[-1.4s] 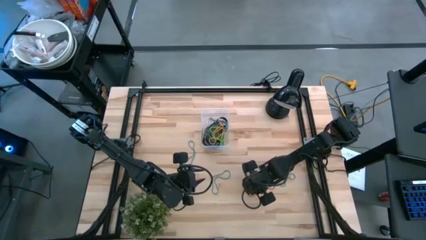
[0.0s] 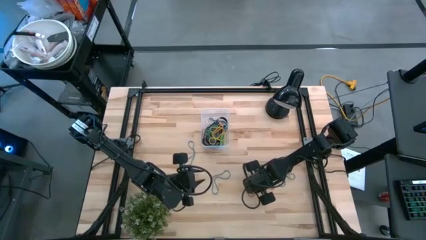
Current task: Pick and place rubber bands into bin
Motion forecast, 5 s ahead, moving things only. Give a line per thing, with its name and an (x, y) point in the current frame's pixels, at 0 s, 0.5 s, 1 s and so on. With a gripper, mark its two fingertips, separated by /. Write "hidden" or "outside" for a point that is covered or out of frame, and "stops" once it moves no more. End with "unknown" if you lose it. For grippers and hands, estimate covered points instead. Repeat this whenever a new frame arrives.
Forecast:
orange rubber band: hidden hidden hidden (237, 171) (232, 159) (221, 143) (212, 130) (212, 131) (214, 132) stops
robot's right gripper: (255, 186)/(255, 186) (249, 186)/(249, 186) (243, 178)/(243, 178) (237, 169)/(237, 169) (232, 154)/(232, 154) (224, 136)/(224, 136) (217, 119)/(217, 119) (216, 120)/(216, 120) (220, 125)/(220, 125) (219, 128)/(219, 125) (220, 132)/(219, 128)

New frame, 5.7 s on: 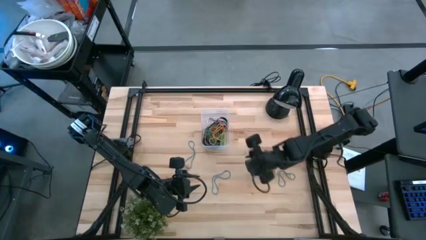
gray rubber band: hidden hidden hidden hidden hidden hidden hidden hidden (238, 152) (224, 131) (216, 122)
robot's right gripper: (246, 159)/(245, 156) (263, 168)/(262, 166) (266, 174)/(265, 171) (265, 172)/(265, 169) (265, 172)/(265, 170) (266, 171)/(266, 171) (262, 170)/(262, 170) (252, 164)/(252, 164) (242, 150)/(242, 150) (230, 130)/(230, 130) (222, 116)/(222, 116)

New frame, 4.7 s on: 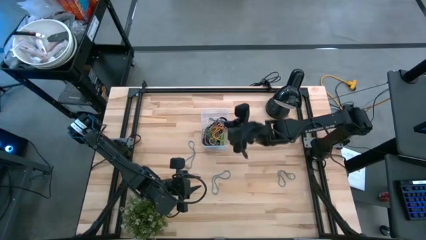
robot's left gripper: (200, 177)/(201, 185) (200, 177)/(201, 185) (200, 178)/(201, 185) (200, 177)/(201, 185) (201, 174)/(201, 181) (205, 153)/(207, 159) (195, 150)/(198, 155) (194, 149)/(198, 153) (192, 152)/(196, 156) (190, 151)/(196, 156) (191, 154)/(196, 159)
robot's right gripper: (226, 123)/(226, 123) (222, 116)/(222, 116) (216, 121)/(216, 121) (220, 123)/(220, 122) (225, 130)/(224, 125) (248, 157)/(246, 152) (267, 183)/(266, 180) (268, 188)/(267, 186) stops

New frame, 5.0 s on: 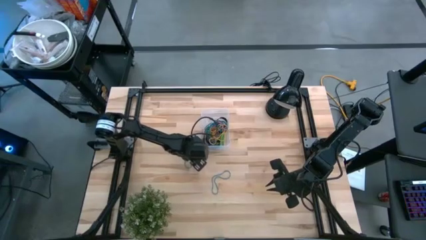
gray rubber band: (190, 155) (190, 155) (190, 156) (191, 155) hidden hidden hidden hidden hidden hidden (213, 129)
robot's left gripper: (191, 154)/(196, 159) (192, 157)/(195, 160) (192, 159)/(192, 159) (187, 152)/(187, 152) (189, 144)/(189, 144) (198, 132)/(198, 132) (210, 122)/(210, 122) (213, 123)/(213, 123) (213, 121)/(215, 124) (215, 128)/(218, 134) (212, 144)/(214, 151)
robot's right gripper: (267, 189)/(266, 187) (267, 189)/(266, 187) (267, 189)/(266, 187) (267, 189)/(266, 187) (266, 188)/(266, 186) (266, 188)/(265, 186) (266, 188)/(265, 186) (265, 188)/(265, 186) (265, 187)/(265, 186) (273, 186)/(272, 184) (282, 177)/(282, 173)

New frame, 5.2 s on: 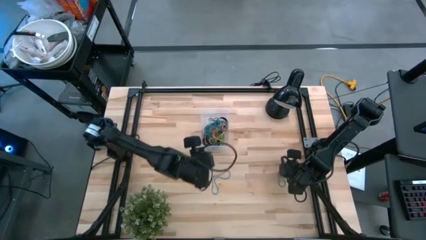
gray rubber band: (286, 177) (286, 177) (285, 177) (282, 177) (264, 175) (255, 169) (239, 153) (223, 137) (213, 126) stops
robot's left gripper: (211, 153)/(213, 160) (208, 164)/(209, 172) (206, 172)/(207, 180) (205, 172)/(206, 180) (202, 173)/(204, 180) (204, 175)/(205, 182) (204, 174)/(205, 181) (204, 174)/(205, 181) stops
robot's right gripper: (284, 176)/(284, 171) (285, 174)/(285, 170) (284, 174)/(285, 170) (283, 173)/(283, 173) (268, 173)/(268, 173) (258, 166)/(258, 166) (245, 154)/(245, 154) (223, 134)/(223, 134) (216, 123)/(216, 123) (217, 120)/(217, 120) (217, 124)/(217, 119)

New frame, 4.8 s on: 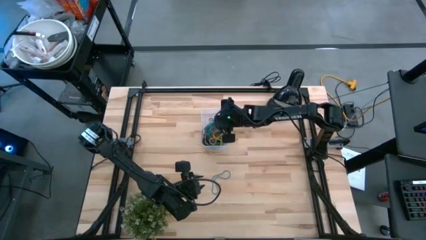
robot's left gripper: (203, 177)/(204, 184) (203, 177)/(205, 184) (212, 171)/(213, 178) (216, 167)/(217, 174) (218, 172)/(219, 179) (217, 173)/(217, 179) (214, 173)/(215, 179) (213, 176)/(213, 178) (215, 176)/(215, 176) (223, 171)/(223, 171) (219, 154)/(219, 154)
robot's right gripper: (217, 124)/(217, 120) (225, 132)/(225, 127) (254, 159)/(252, 154) (268, 171)/(267, 166) (270, 183)/(268, 178) stops

